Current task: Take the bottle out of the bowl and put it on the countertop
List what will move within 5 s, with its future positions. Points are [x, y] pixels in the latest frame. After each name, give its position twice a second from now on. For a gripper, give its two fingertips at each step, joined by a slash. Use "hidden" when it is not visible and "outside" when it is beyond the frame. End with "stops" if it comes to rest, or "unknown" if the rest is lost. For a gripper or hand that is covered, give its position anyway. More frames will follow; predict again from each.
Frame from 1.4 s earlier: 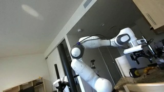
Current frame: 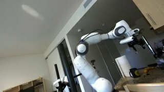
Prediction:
gripper: [145, 48]/[136, 50] [158, 54]/[150, 55] outside/[160, 52] outside/[159, 47] outside/[161, 49] outside outside outside outside outside [154, 39]/[153, 39]

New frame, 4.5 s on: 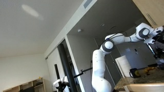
clear plastic bottle: hidden hidden [151, 43] [155, 49] [159, 56] [163, 62] hidden [162, 67] [158, 67] [154, 67] [153, 67]
gripper: outside [155, 39]/[154, 39] [152, 36]/[151, 36] [159, 45]/[158, 45] [163, 50]/[162, 50] outside outside outside outside [153, 62]/[151, 62] [151, 60]/[147, 61]

